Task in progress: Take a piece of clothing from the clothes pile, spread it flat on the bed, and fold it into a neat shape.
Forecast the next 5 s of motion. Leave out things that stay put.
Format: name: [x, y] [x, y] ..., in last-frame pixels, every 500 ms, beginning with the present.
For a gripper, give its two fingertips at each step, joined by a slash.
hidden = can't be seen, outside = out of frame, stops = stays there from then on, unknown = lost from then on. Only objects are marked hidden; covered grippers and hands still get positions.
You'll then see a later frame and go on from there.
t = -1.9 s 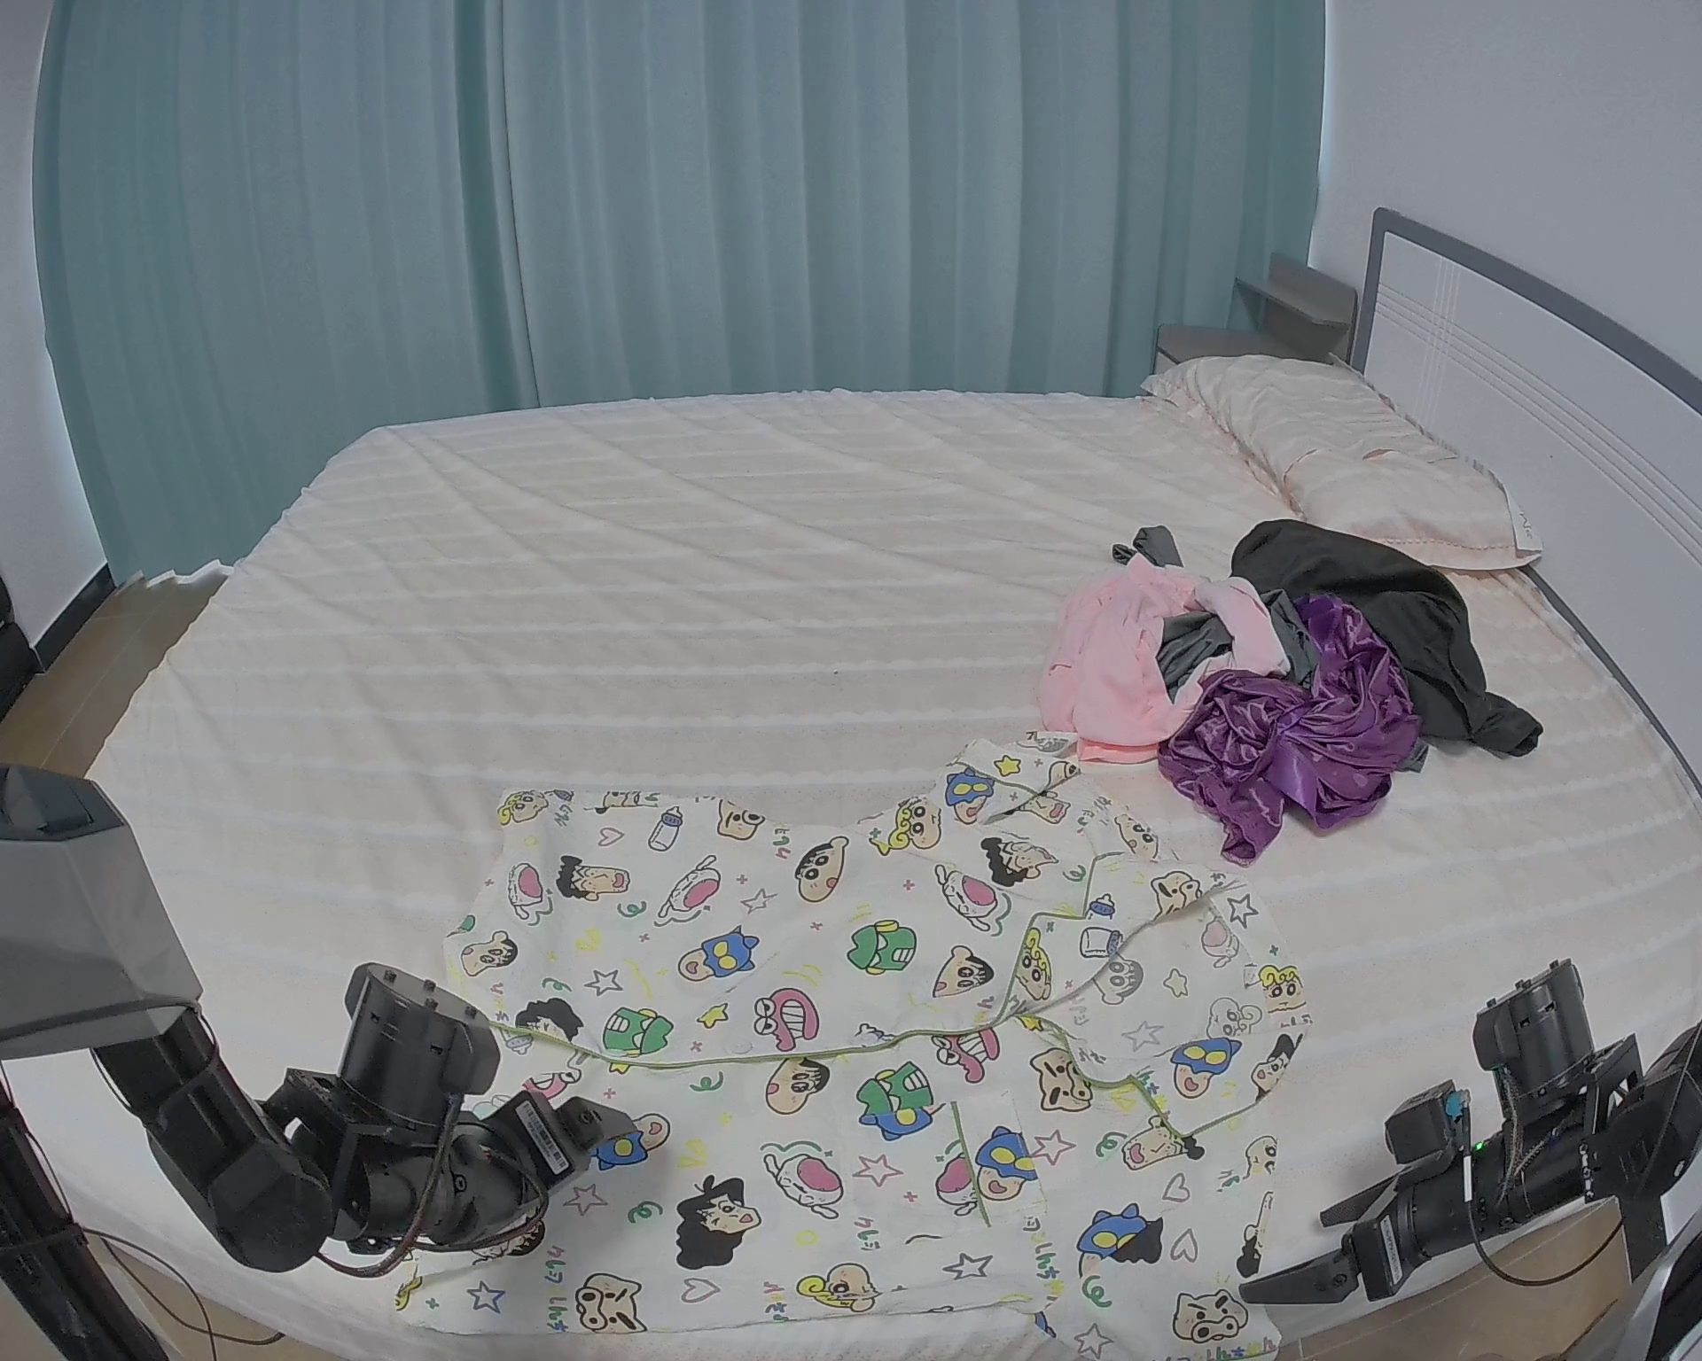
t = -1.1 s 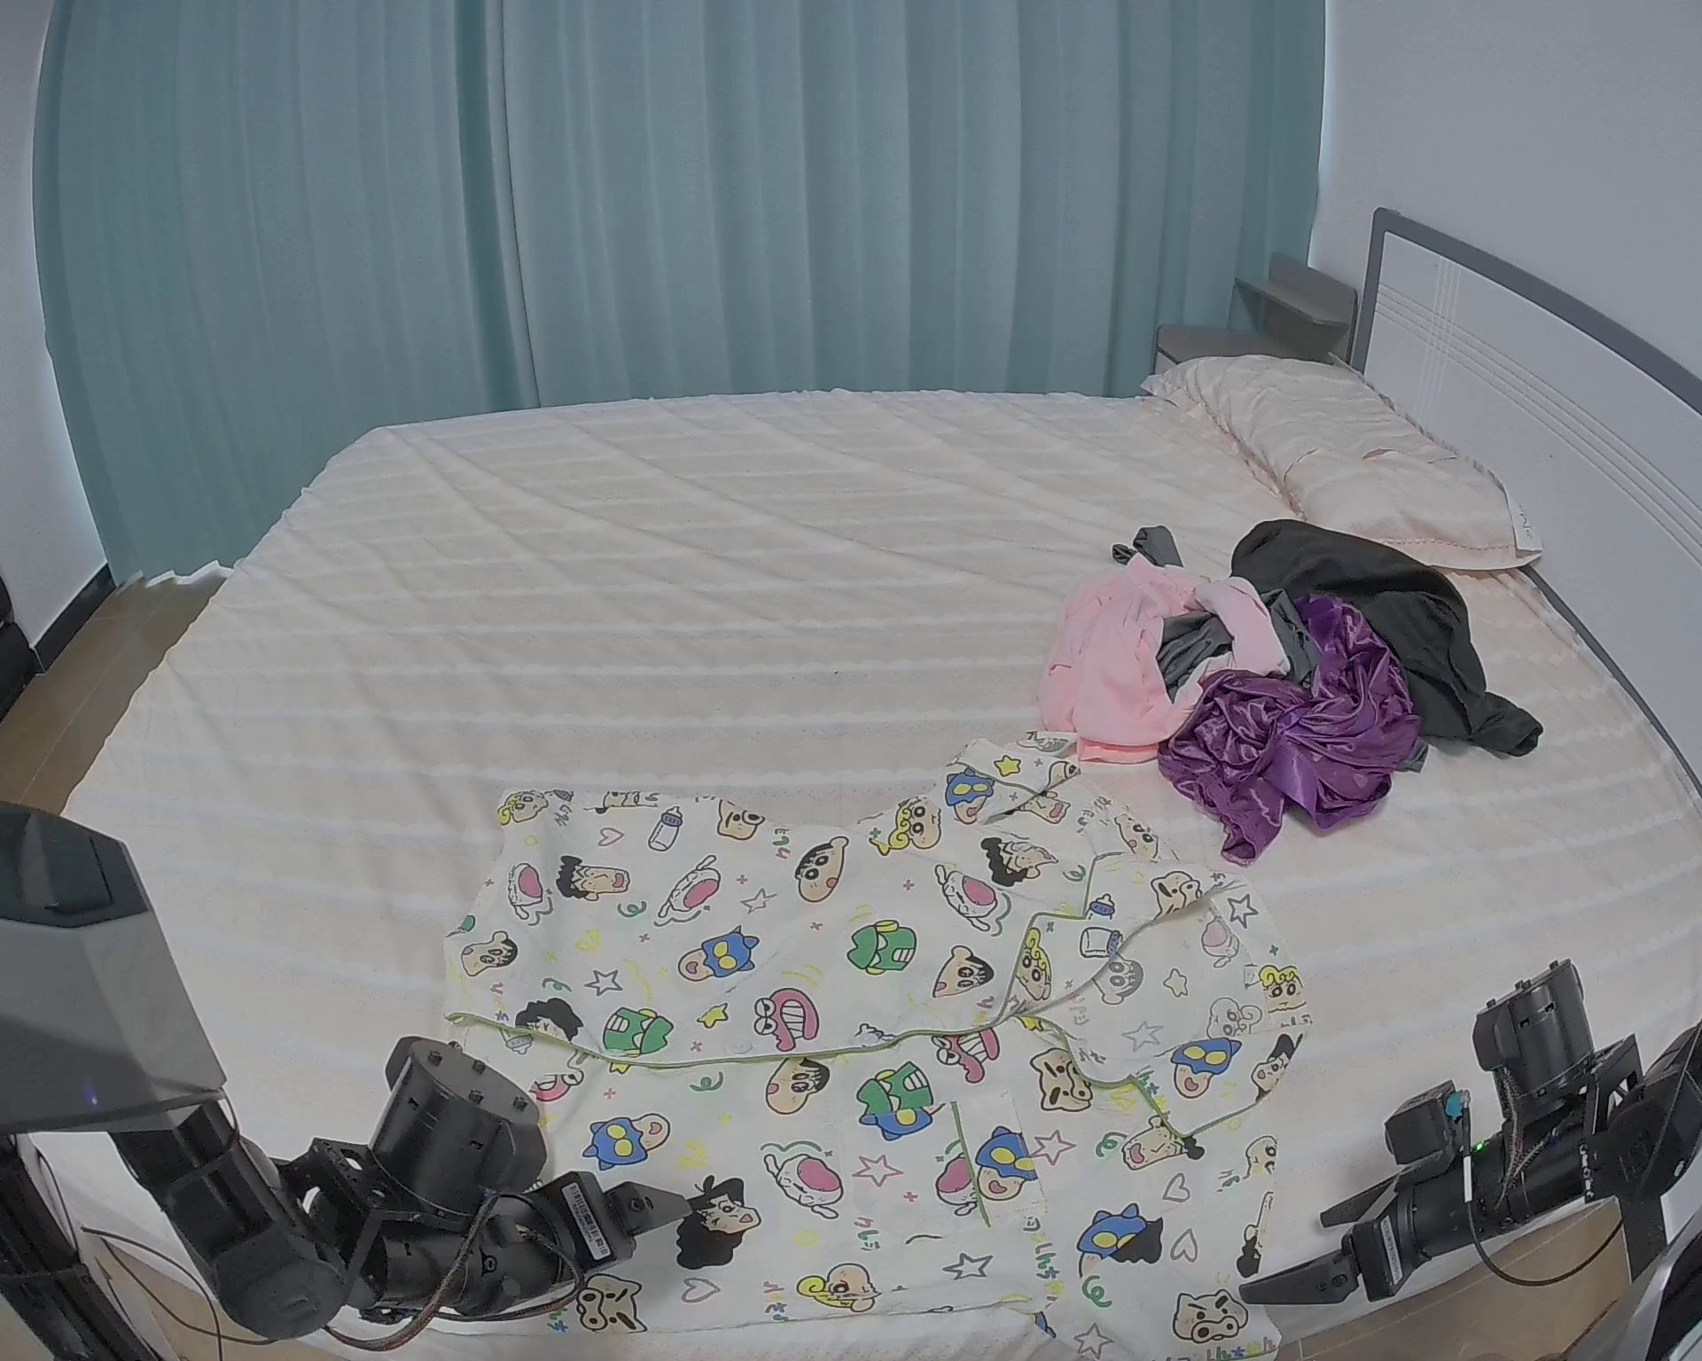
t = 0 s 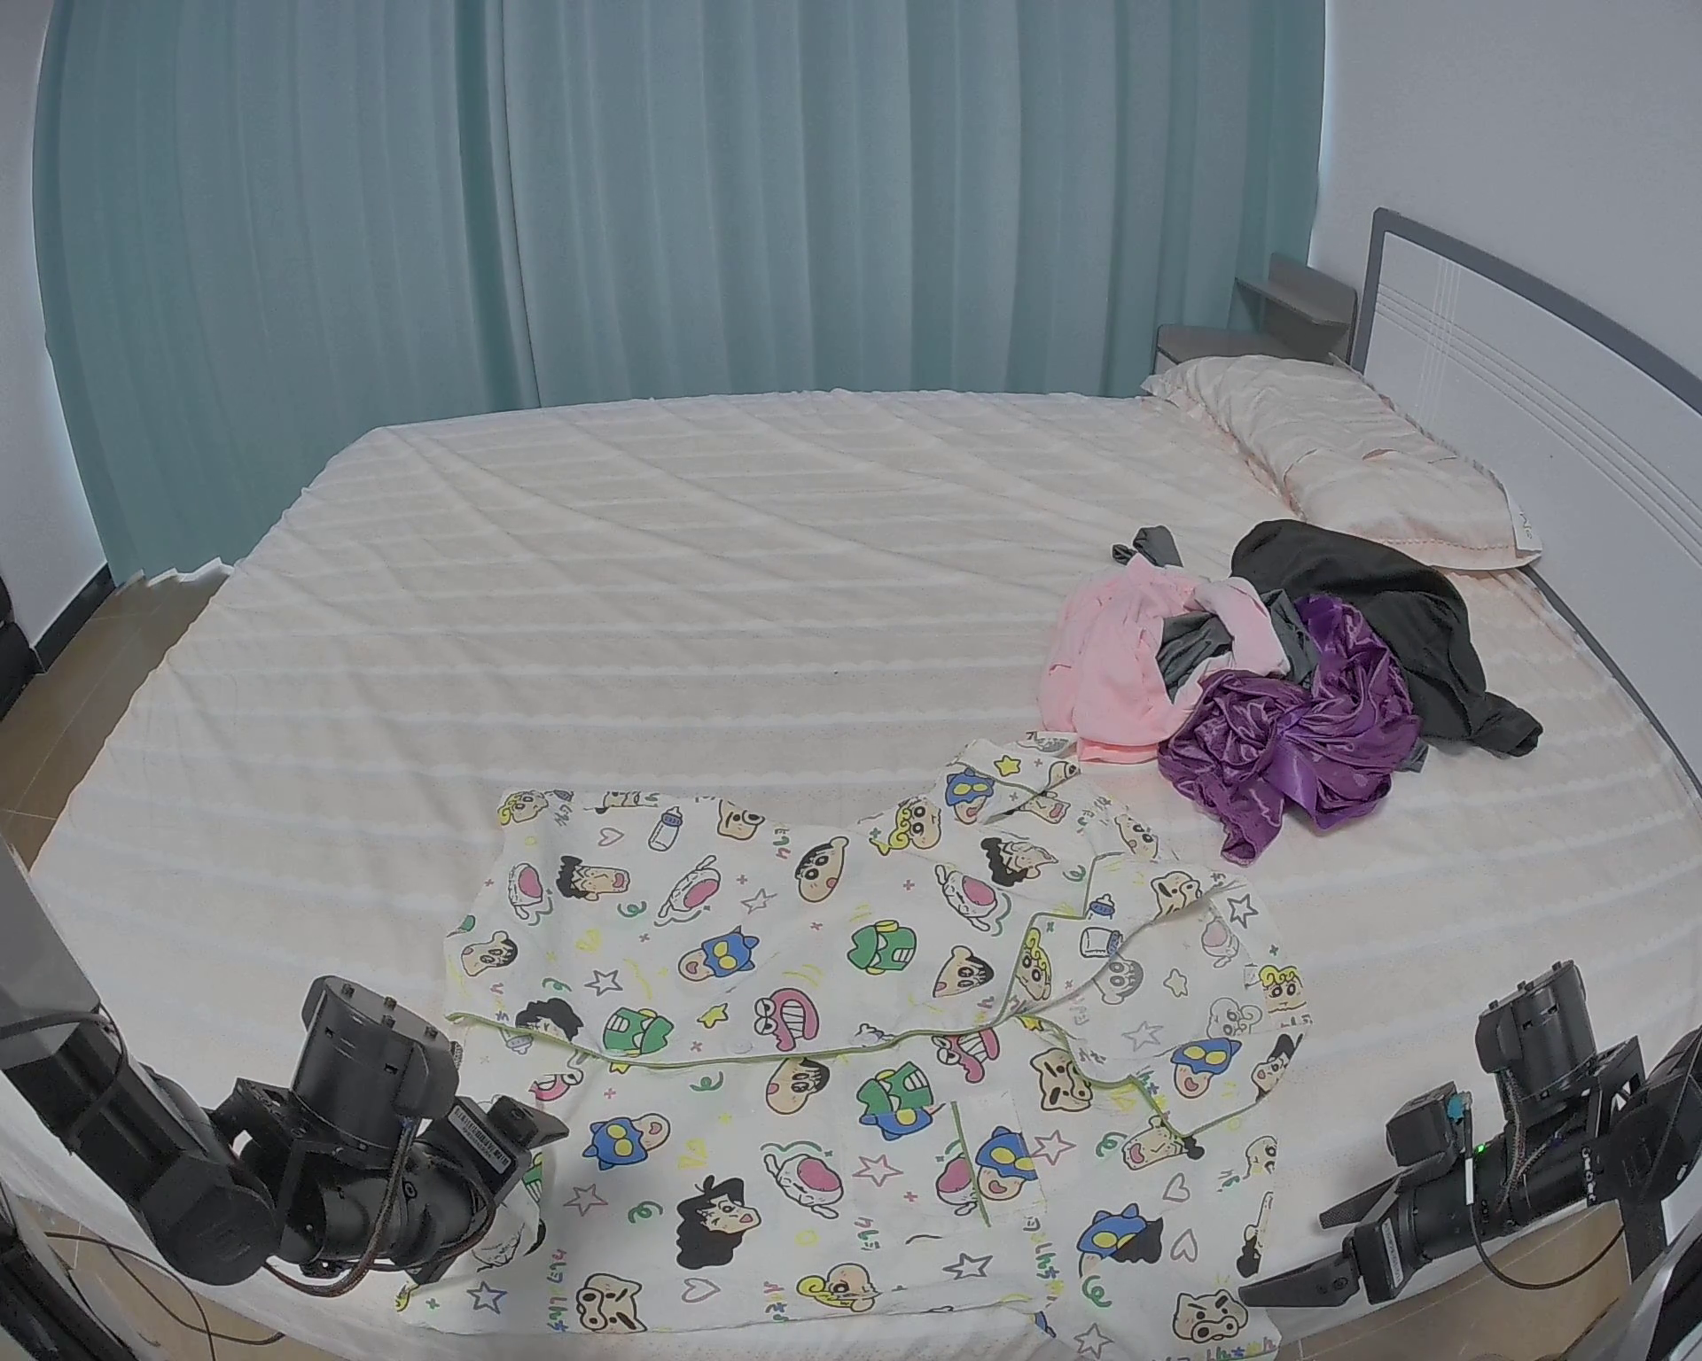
white cartoon-print pajama shirt: [880, 1069] [880, 1069] [878, 1069] [875, 1069] [872, 1069] [872, 1069] [872, 1069] [872, 1069] [872, 1102] [876, 1111] [893, 1111]
robot's left gripper: [478, 1230]/[559, 1132] [501, 1196]/[555, 1117] [491, 1150]/[495, 1145] [435, 1126]/[440, 1124] [391, 1077]/[416, 1062] [346, 1081]/[425, 1018] [355, 1112]/[411, 1023] [372, 1113]/[416, 1011] [380, 1122]/[424, 1020] stops
robot's right gripper: [1244, 1291]/[1324, 1219] [1243, 1290]/[1322, 1219] [1243, 1291]/[1322, 1219] [1245, 1290]/[1324, 1217] [1245, 1289]/[1325, 1216] [1253, 1269]/[1332, 1199] [1265, 1091]/[1347, 1083] [1249, 998]/[1336, 1009] [1212, 982]/[1279, 997] [1282, 995]/[1287, 997] [1326, 1009]/[1330, 1010]

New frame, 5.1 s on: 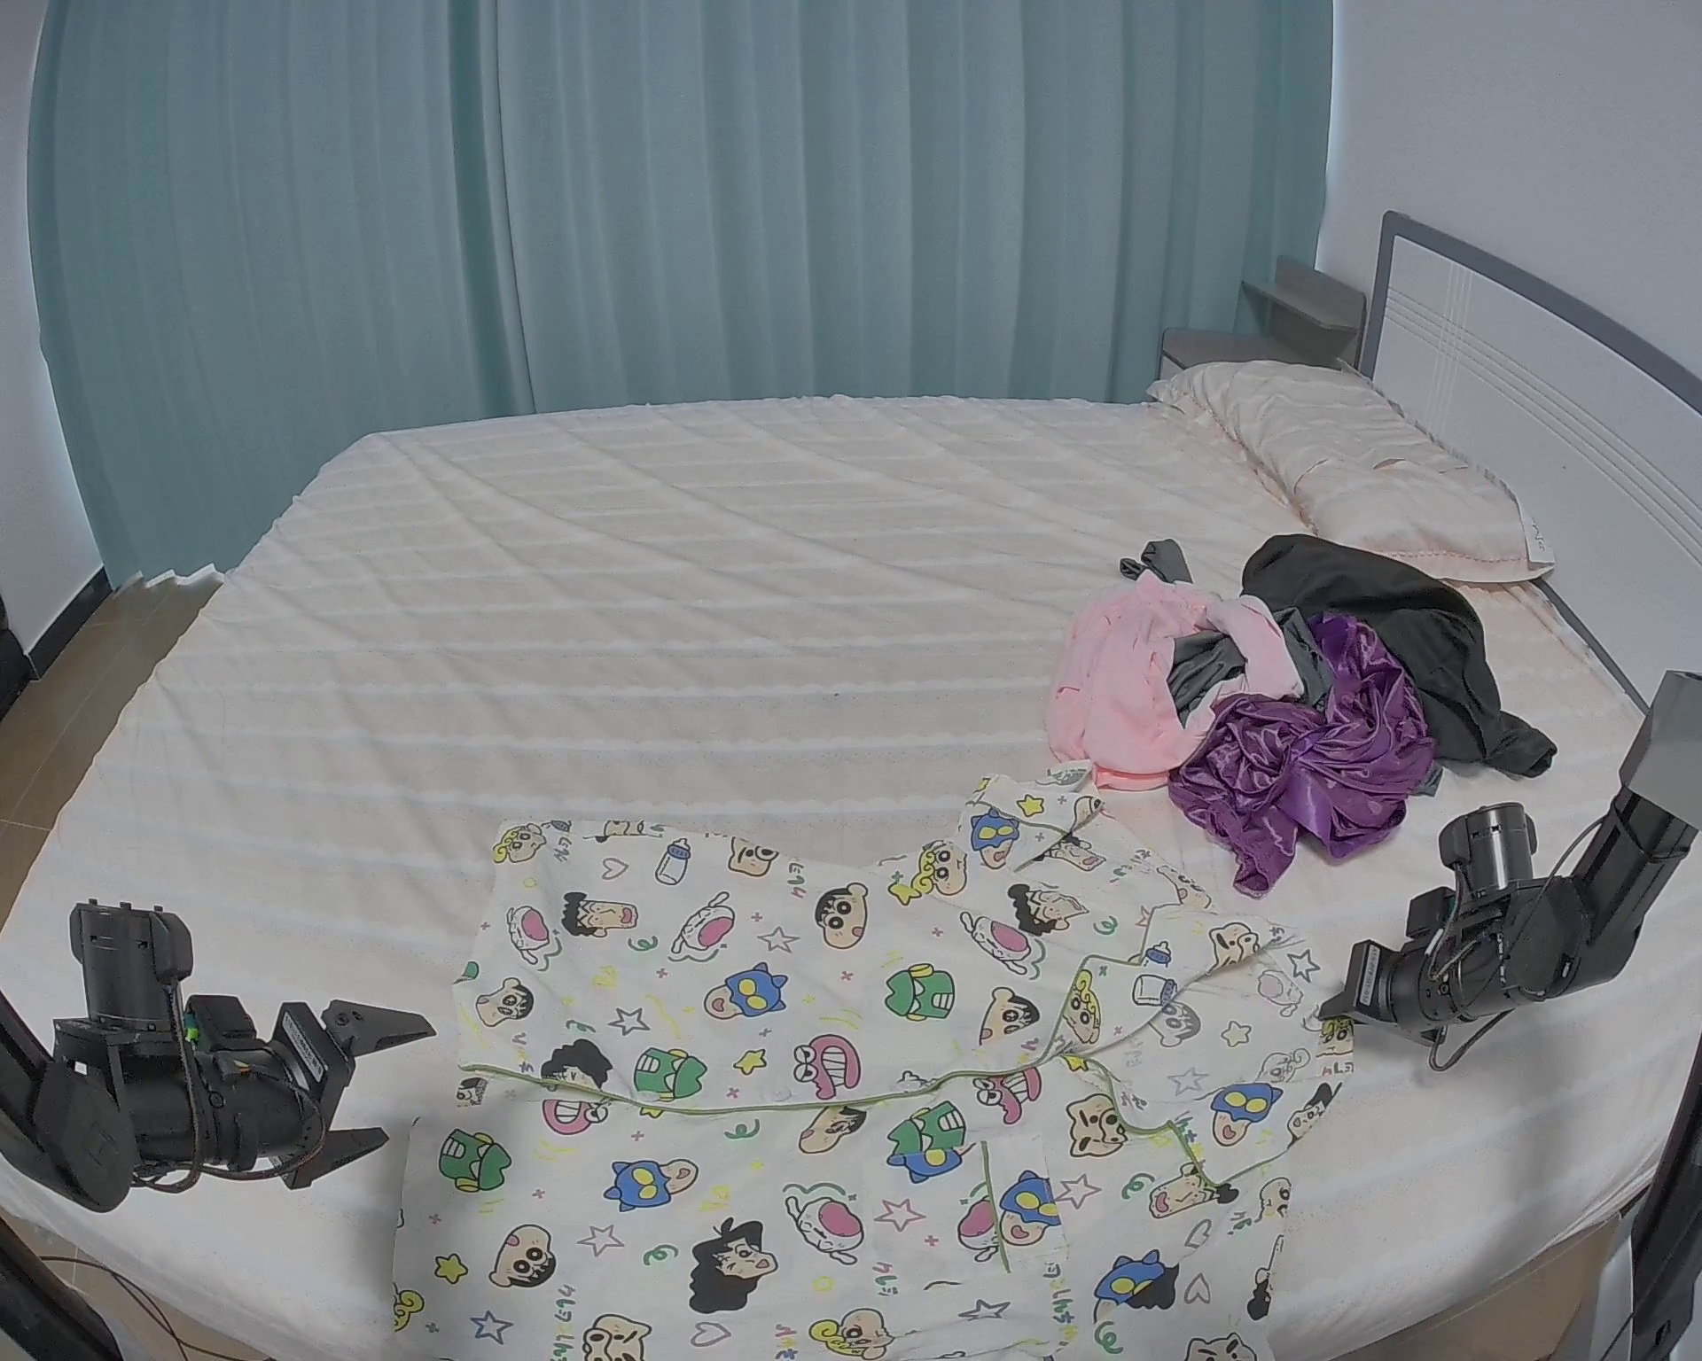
robot's left gripper: [383, 1132]/[428, 1030] [385, 1131]/[430, 1030] [390, 1136]/[432, 1032] [391, 1155]/[434, 1051] [395, 1165]/[438, 1061] stops
robot's right gripper: [1328, 1011]/[1334, 1013] [1279, 891]/[1356, 948] [1115, 720]/[1186, 812] [1037, 735]/[1104, 825] [1021, 747]/[1088, 833] [994, 756]/[1063, 839] [953, 740]/[1022, 820] [946, 597]/[1013, 676] [991, 683]/[1075, 736] [1043, 739]/[1130, 780] [1081, 803]/[1102, 812]

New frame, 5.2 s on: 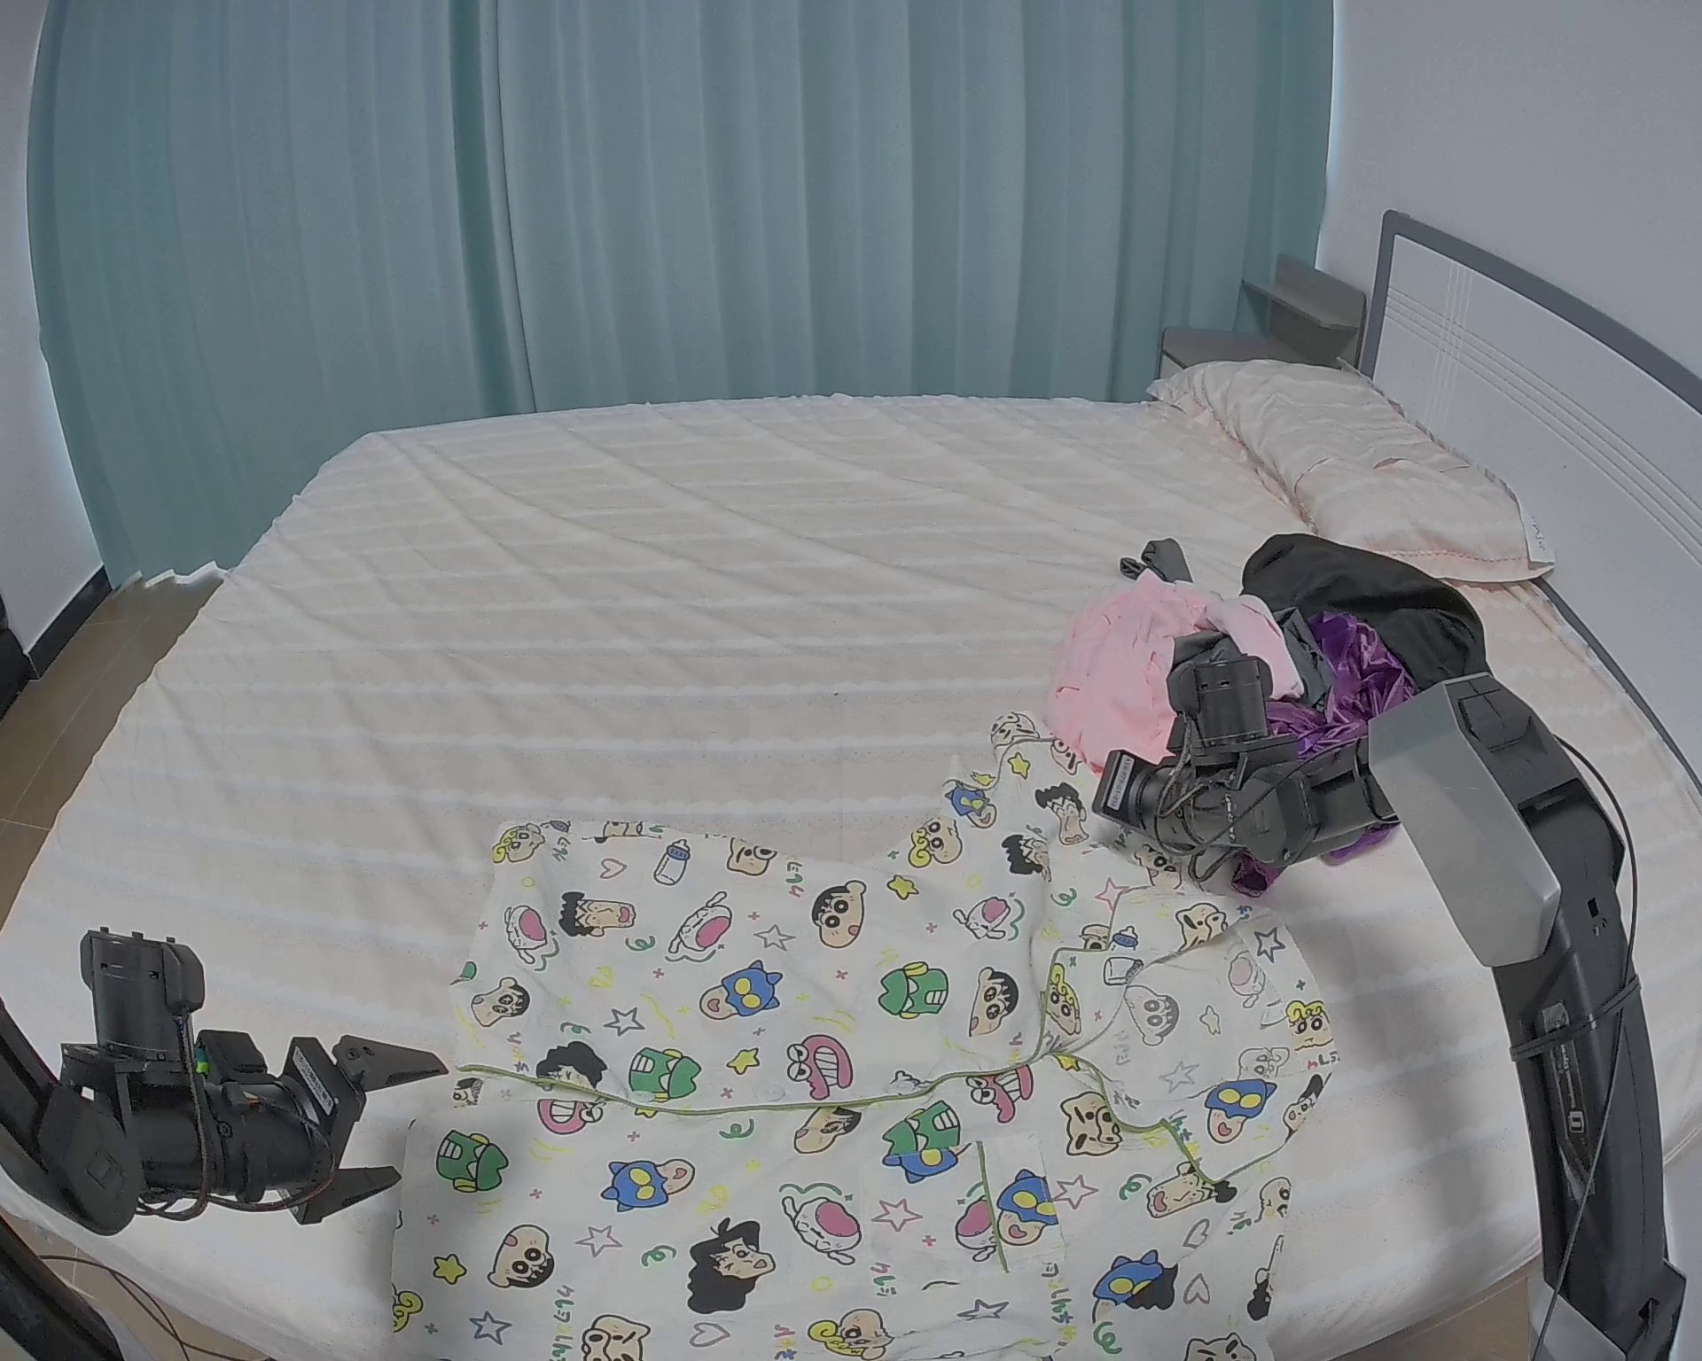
white cartoon-print pajama shirt: [891, 1103] [891, 1103] [891, 1103] [891, 1103] [891, 1103] [891, 1103] [892, 1082] [894, 1029] [896, 976] [895, 960] [894, 954]
robot's left gripper: [397, 1171]/[440, 1069] [397, 1171]/[440, 1069] [397, 1171]/[441, 1069] [397, 1173]/[441, 1070] [397, 1173]/[441, 1070] [396, 1172]/[440, 1070] [396, 1174]/[440, 1072] [406, 1190]/[453, 1091] [414, 1207]/[469, 1115] [419, 1231]/[504, 1162] [433, 1204]/[522, 1139]
robot's right gripper: [1107, 802]/[1111, 803] [1154, 819]/[1158, 821] [1090, 768]/[1171, 818] [1067, 813]/[1103, 834] [1128, 837]/[1132, 840] [1128, 823]/[1165, 844] [1150, 796]/[1237, 849] [1213, 847]/[1303, 903] [1240, 933]/[1330, 996] [1227, 990]/[1315, 1052] [1216, 1014]/[1302, 1075]

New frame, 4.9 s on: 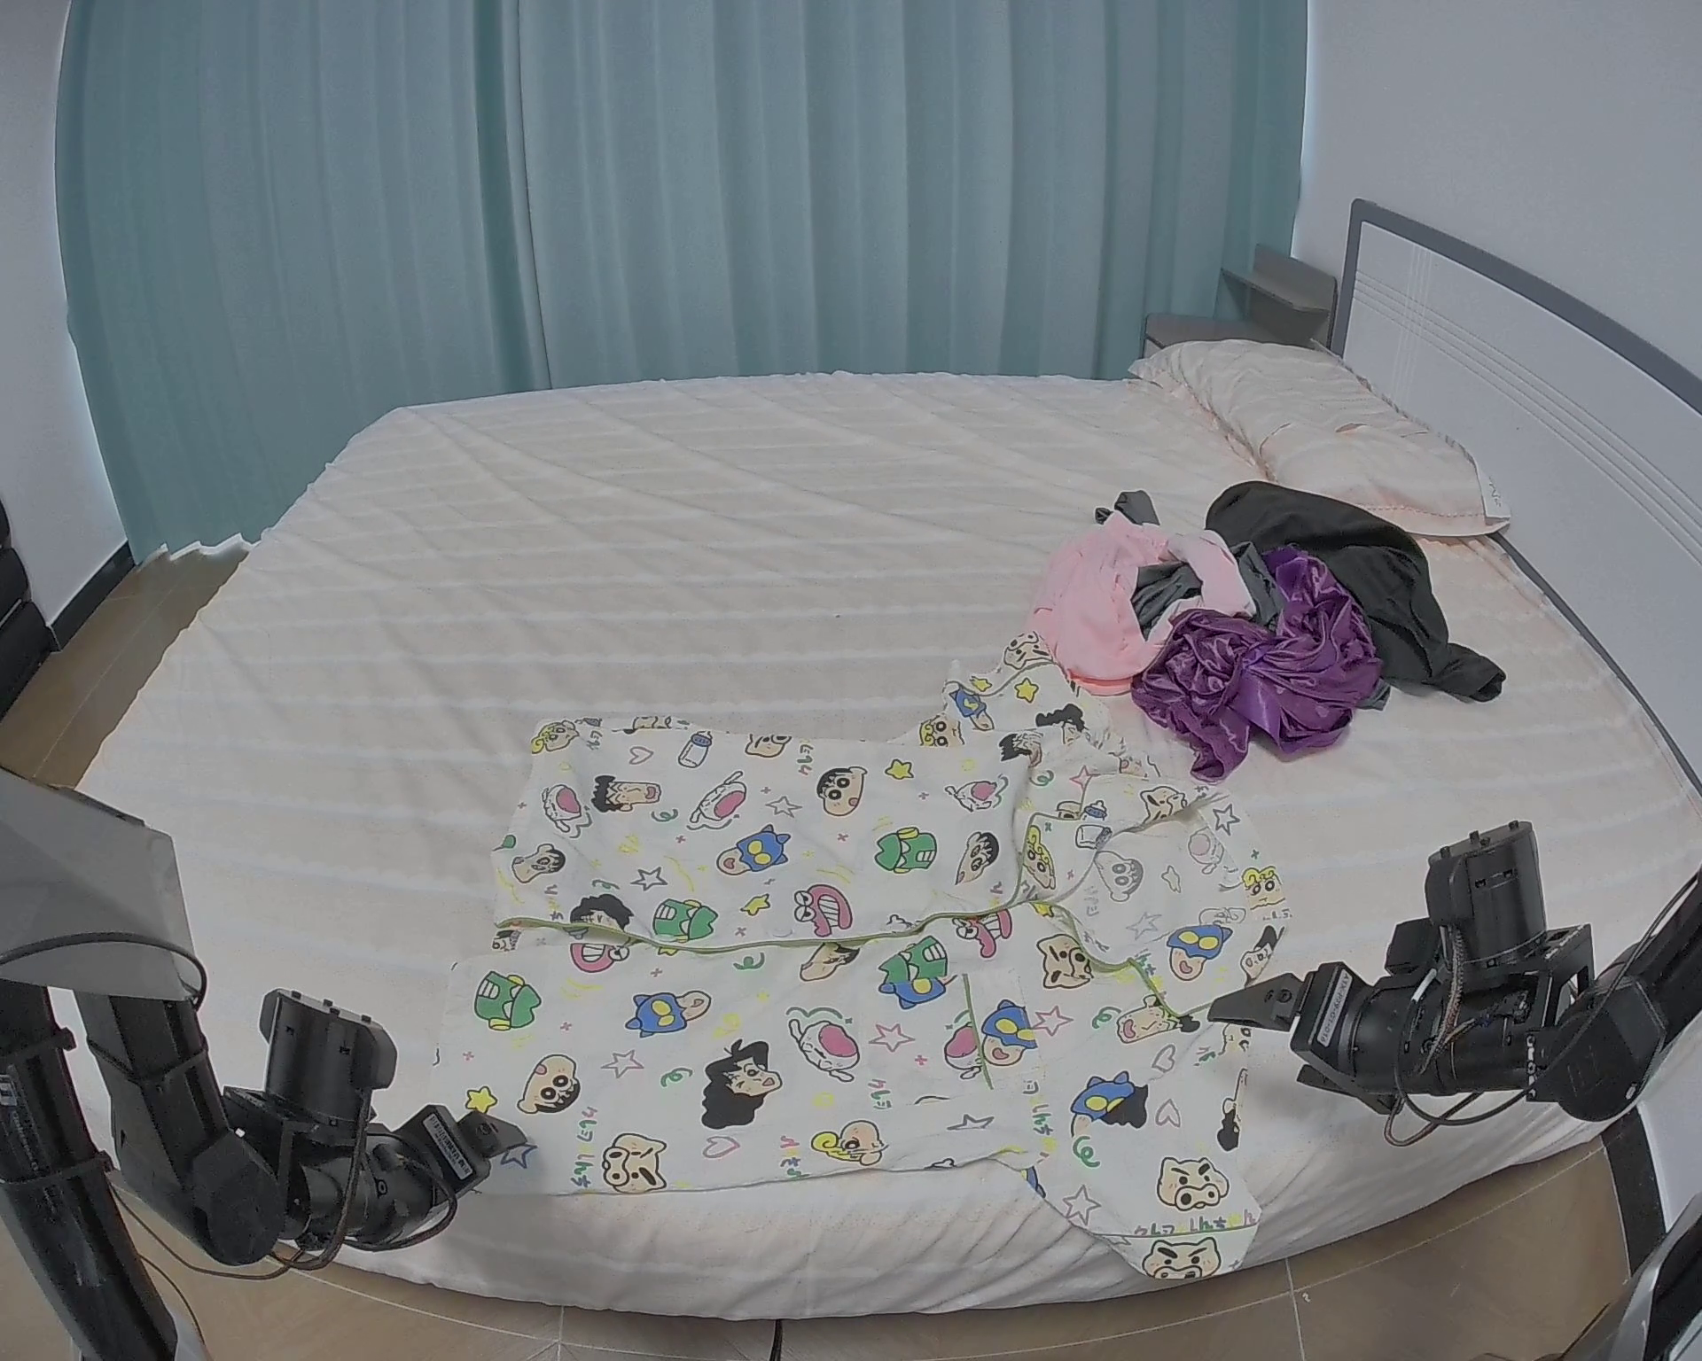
white cartoon-print pajama shirt: [894, 954] [894, 954] [894, 953] [894, 946] [896, 934] [895, 925] stops
robot's left gripper: [429, 1205]/[517, 1139] [438, 1178]/[514, 1101] [465, 1133]/[468, 1130] [446, 1070]/[449, 1066] [430, 1039]/[433, 1035] [436, 1036]/[439, 1033] [443, 1046]/[446, 1042] stops
robot's right gripper: [1216, 1010]/[1302, 1071] [1208, 1030]/[1296, 1089] [1180, 1066]/[1275, 1112] [1145, 1046]/[1244, 1078] [1187, 1046]/[1197, 1048] [1204, 943]/[1208, 945] [1178, 941]/[1269, 980] [1217, 1005]/[1311, 1041] [1167, 1125]/[1268, 1144] [1147, 1135]/[1246, 1155] [1150, 1126]/[1210, 1148]

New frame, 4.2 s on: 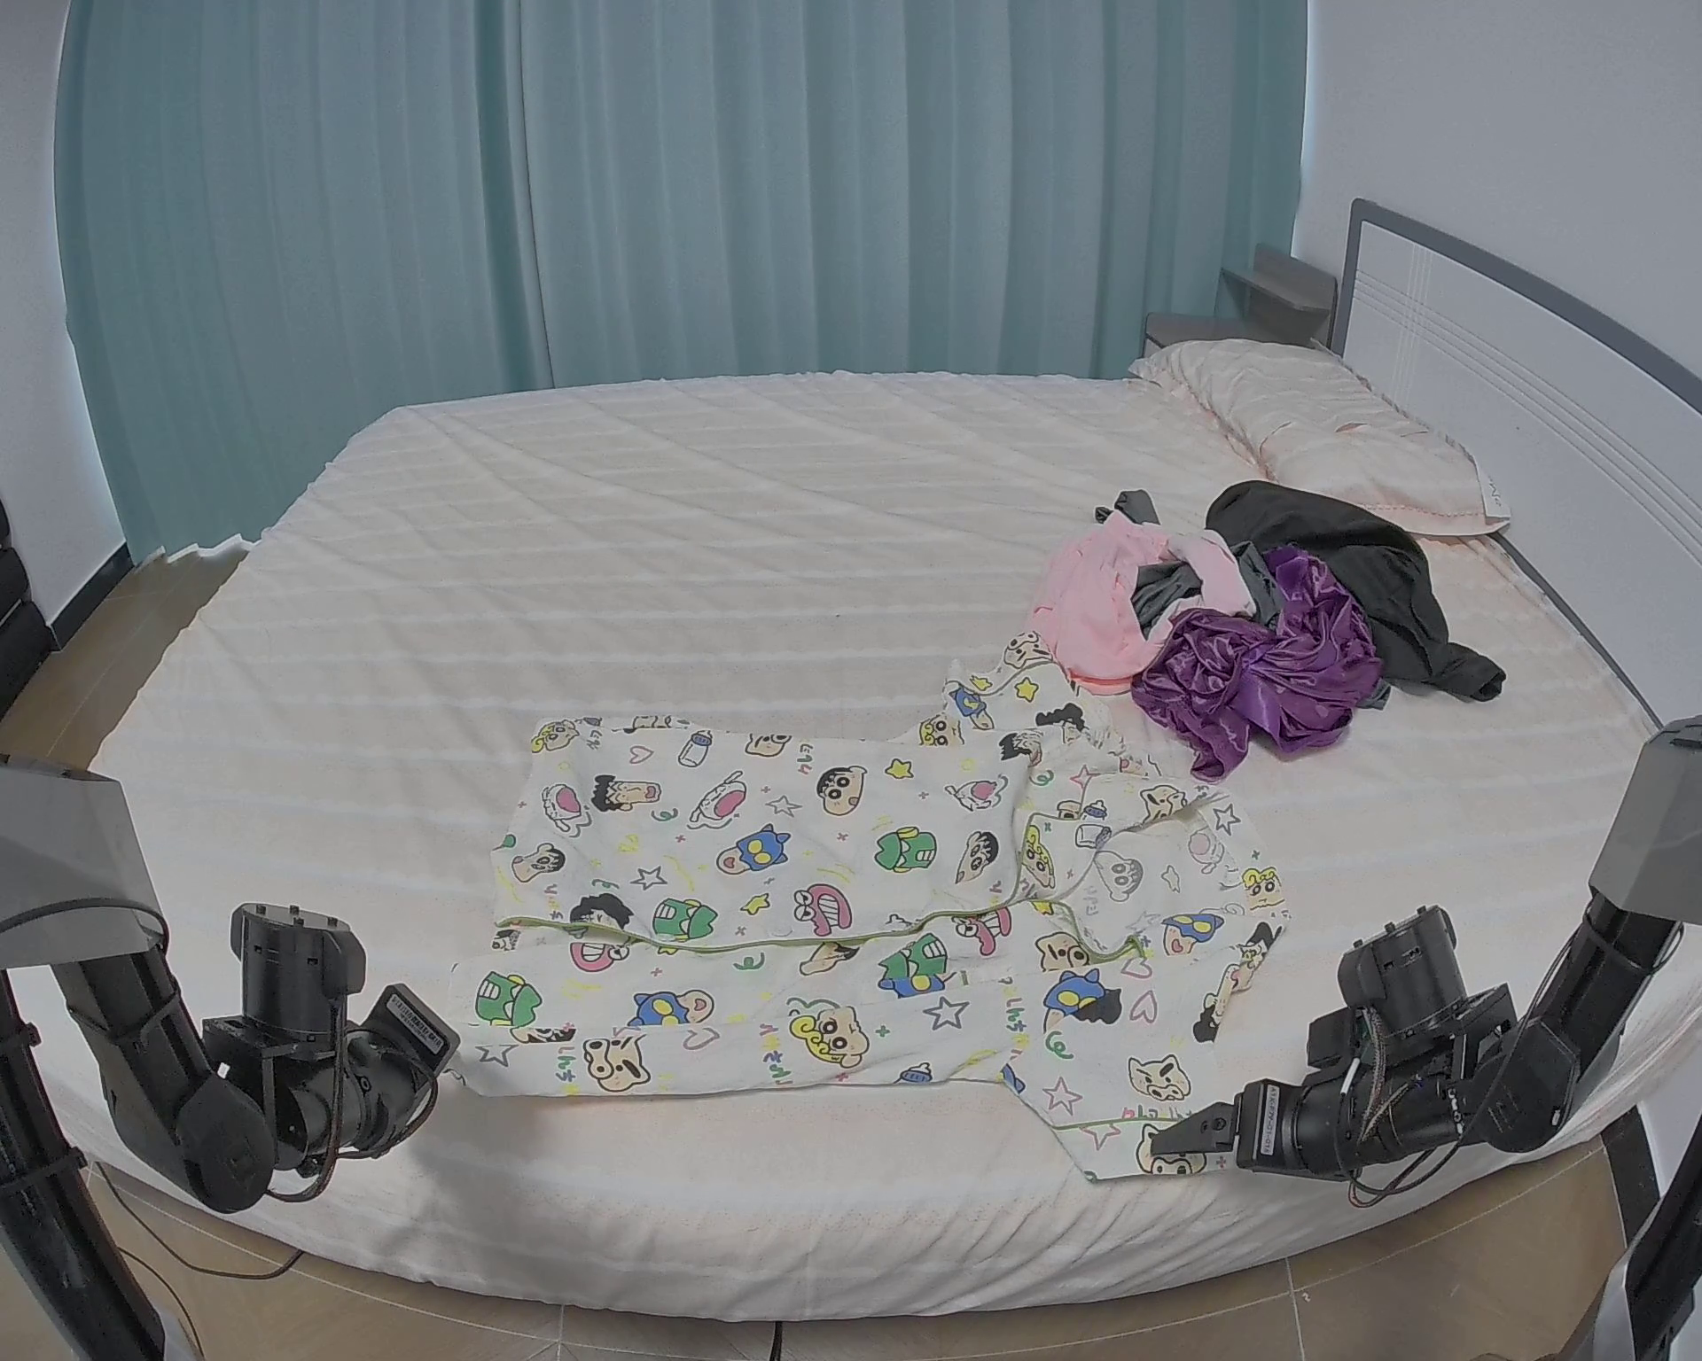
white cartoon-print pajama shirt: [894, 912] [894, 914] [894, 916] [894, 921] [894, 944] [894, 961] [893, 980] [892, 1000] [893, 1002] [896, 967] [894, 929]
robot's left gripper: [443, 1052]/[445, 1048] [443, 1052]/[445, 1048] [443, 1051]/[445, 1047] [437, 1059]/[440, 1055] [450, 1119]/[454, 1116] [447, 1160]/[451, 1157] [441, 1193]/[445, 1190] [439, 1252]/[443, 1250] [442, 1217]/[446, 1216] [455, 1074]/[459, 1071] [481, 991]/[484, 987]
robot's right gripper: [1157, 1142]/[1256, 1161] [1134, 1118]/[1229, 1151] [1183, 1141]/[1188, 1143] [1222, 1156]/[1226, 1157] [1267, 1221]/[1271, 1221] [1282, 1258]/[1286, 1258] [1293, 1296]/[1297, 1296] [1292, 1323]/[1296, 1322] [1298, 1279]/[1302, 1279] [1310, 1071]/[1313, 1072] [1274, 926]/[1277, 928]

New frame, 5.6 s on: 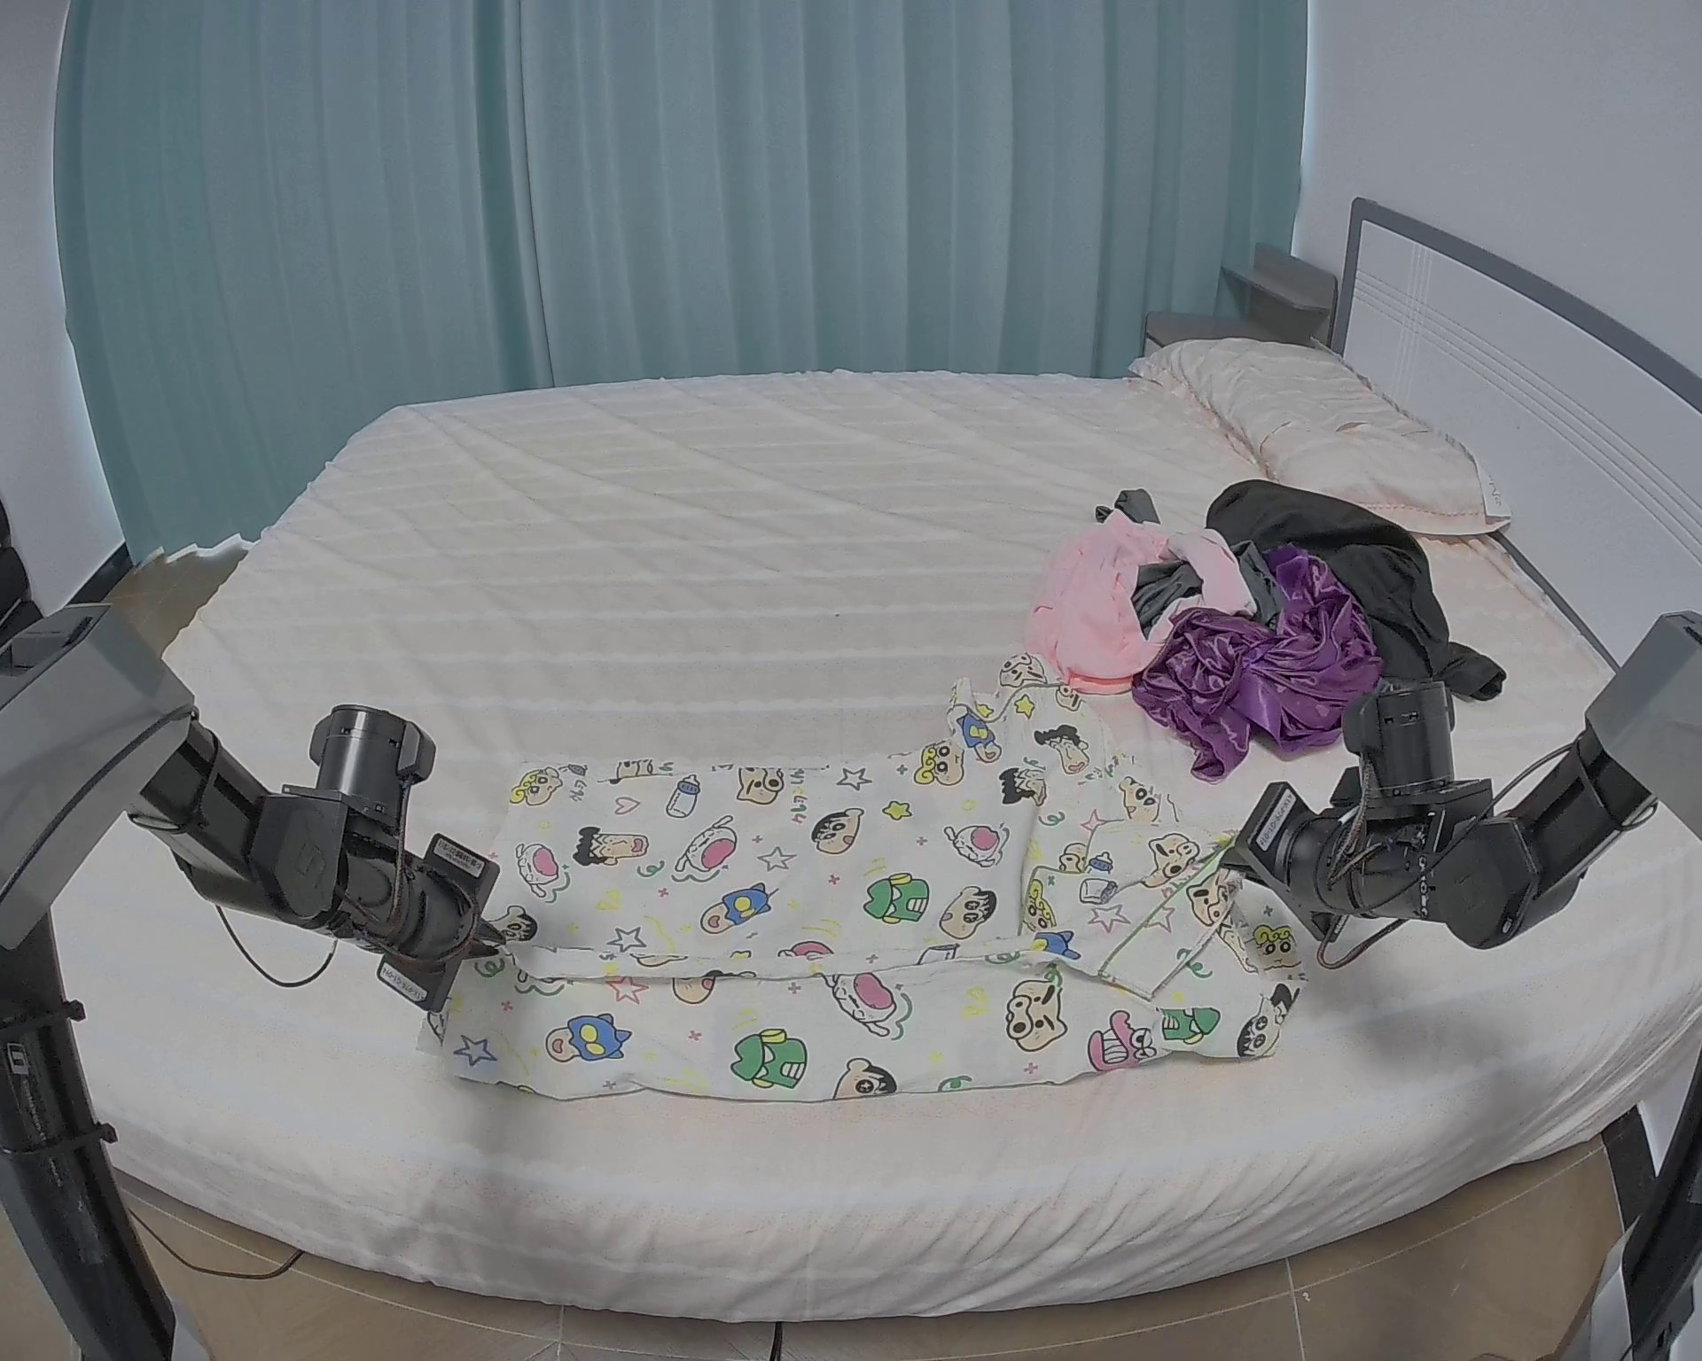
robot's left gripper: [497, 945]/[499, 941] [467, 1001]/[512, 888] [431, 1044]/[471, 918] [425, 1061]/[461, 930] [425, 1063]/[461, 932] [429, 1069]/[466, 939] [437, 1078]/[476, 948] stops
robot's right gripper: [1226, 859]/[1229, 862] [1194, 827]/[1259, 910] [1186, 839]/[1237, 950] [1148, 874]/[1204, 982] [1159, 924]/[1177, 956] [1189, 934]/[1192, 938] [1202, 989]/[1205, 993] [1135, 991]/[1229, 1072] [1004, 946]/[1109, 1036] [889, 945]/[996, 1024] [888, 888]/[989, 963]

